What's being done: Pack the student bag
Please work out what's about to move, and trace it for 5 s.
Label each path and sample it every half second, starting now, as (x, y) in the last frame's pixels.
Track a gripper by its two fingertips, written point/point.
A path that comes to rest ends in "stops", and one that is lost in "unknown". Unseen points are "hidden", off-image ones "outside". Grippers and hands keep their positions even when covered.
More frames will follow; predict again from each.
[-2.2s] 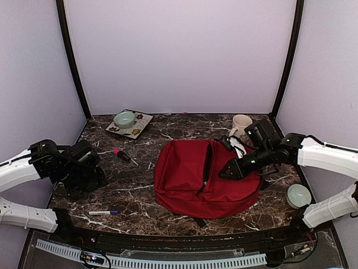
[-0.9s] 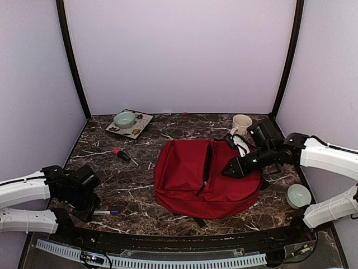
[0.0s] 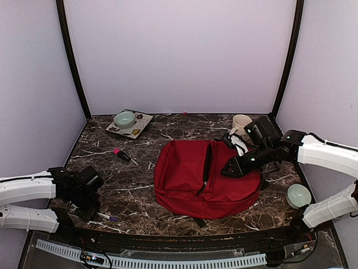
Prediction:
white marker with purple cap: (104, 216) (112, 205) (120, 191) (129, 173) (142, 155) (158, 141) (166, 133) (166, 133) (168, 133) stops
robot's left gripper: (97, 215)/(98, 213) (108, 203)/(109, 201) (113, 192)/(113, 190) (120, 178)/(120, 175) (134, 157)/(134, 154) (154, 141)/(154, 138) (163, 134)/(163, 131) (162, 134)/(162, 131) (161, 134)/(161, 131) (161, 135)/(161, 132) (158, 138)/(158, 130)
robot's right gripper: (221, 173)/(225, 172) (223, 170)/(228, 168) (221, 165)/(227, 161) (217, 152)/(222, 149) (206, 147)/(211, 145) (189, 141)/(194, 140) (179, 135)/(184, 135) (176, 130)/(178, 130) (173, 134)/(176, 134) stops

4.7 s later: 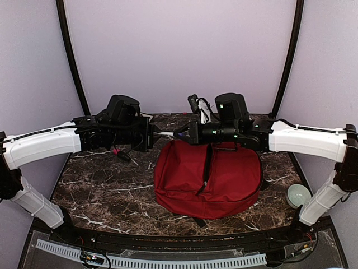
white marker with purple cap: (169, 134) (170, 134) (204, 142) (220, 152) (222, 160) (218, 164) (210, 165) (204, 164) (196, 164) hidden hidden
robot's left gripper: (160, 135)/(160, 132) (151, 145)/(153, 126) (127, 161)/(133, 136) (111, 178)/(116, 157) (98, 175)/(102, 154) (98, 175)/(102, 155) (99, 173)/(103, 153) (103, 173)/(108, 154) (108, 171)/(114, 153) (111, 169)/(117, 151) (113, 170)/(122, 153)
robot's right gripper: (175, 135)/(177, 134) (176, 135)/(178, 135) (213, 139)/(214, 138) (231, 152)/(233, 152) (227, 163)/(229, 162) (221, 162)/(223, 162) (215, 165)/(217, 165) (210, 164)/(212, 163) (203, 164)/(204, 163) (202, 157)/(210, 155) (221, 165)/(229, 161)

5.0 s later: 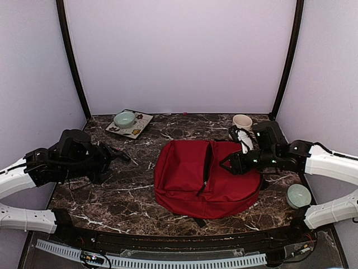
black highlighter with pink cap: (122, 155) (122, 155) (122, 155) (122, 155) (122, 155) (122, 155) (122, 155) (123, 155) (129, 155) (136, 149) (142, 144)
robot's left gripper: (113, 170)/(121, 153) (112, 173)/(123, 157) (111, 159)/(130, 143) (116, 157)/(134, 146) (115, 161)/(128, 150) (115, 157)/(124, 148) (117, 156)/(122, 151) (117, 156)/(121, 154) (122, 155)/(125, 151) (133, 150)/(136, 145) (137, 149)/(139, 143)
robot's right gripper: (220, 164)/(229, 160) (221, 170)/(227, 168) (224, 163)/(233, 160) (233, 161)/(243, 157) (239, 161)/(249, 158) (238, 157)/(250, 151) (234, 157)/(246, 149) (232, 155)/(243, 147) (225, 149)/(237, 142) (221, 133)/(231, 128) (203, 141)/(213, 134)

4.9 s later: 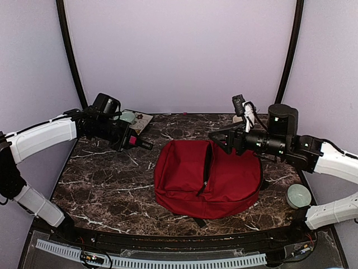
black highlighter with pink cap: (141, 143) (144, 148) (165, 152) (181, 144) (185, 139) (186, 136) (186, 135) (196, 136) (215, 140) (224, 146) (223, 155)
robot's left gripper: (138, 145)/(140, 139) (141, 151)/(143, 145) (162, 154)/(163, 148) (178, 147)/(179, 140) (184, 139)/(184, 132) (184, 138)/(185, 132) (184, 137)/(184, 130) (163, 146)/(168, 118) (115, 147)/(122, 121) (97, 147)/(112, 126) (100, 149)/(117, 132)
robot's right gripper: (209, 135)/(219, 130) (198, 142)/(208, 135) (198, 141)/(209, 134) (193, 141)/(205, 135) (191, 141)/(201, 138) (191, 138)/(198, 137) (194, 136)/(196, 136) (208, 125)/(210, 124) (229, 129)/(231, 129) (232, 146)/(234, 146) (229, 151)/(231, 151)

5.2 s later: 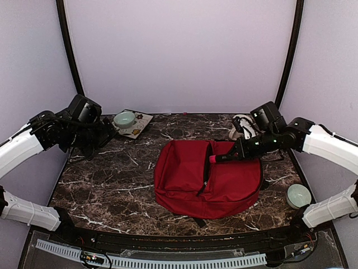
black highlighter with pink cap: (222, 158) (218, 158) (213, 157) (207, 156) (202, 156) hidden hidden hidden hidden hidden hidden
robot's left gripper: (100, 149)/(118, 133) (102, 146)/(120, 130) (104, 145)/(123, 130) (108, 137)/(128, 124) (113, 127)/(133, 116) (116, 127)/(136, 118) (119, 127)/(140, 121) (141, 132)/(160, 134) (182, 160)/(197, 173) (197, 181)/(208, 197) (195, 182)/(203, 195)
robot's right gripper: (228, 155)/(230, 155) (223, 156)/(225, 156) (218, 156)/(220, 156) (213, 156)/(215, 155) (206, 156)/(207, 156) (201, 157)/(202, 156) (203, 155)/(207, 153) (220, 158)/(225, 154) (232, 165)/(238, 161) (236, 166)/(243, 163) (239, 168)/(246, 165)

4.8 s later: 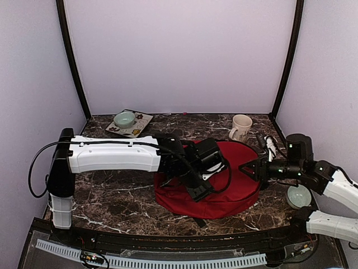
robot's left gripper: (197, 181)/(206, 195) (193, 185)/(201, 196) (196, 192)/(197, 194) (203, 179)/(203, 179) (202, 175)/(202, 175) (205, 166)/(205, 166) (208, 165)/(208, 165) (207, 166)/(207, 166) (208, 166)/(208, 166) (208, 164)/(208, 164) (205, 157)/(205, 157)
robot's right gripper: (239, 168)/(246, 164) (237, 170)/(244, 168) (236, 172)/(243, 169) (235, 171)/(242, 168) (230, 177)/(236, 171) (221, 181)/(228, 173) (220, 179)/(228, 171) (214, 183)/(221, 175) (207, 181)/(211, 175) (210, 177)/(210, 176) (212, 175)/(212, 175)

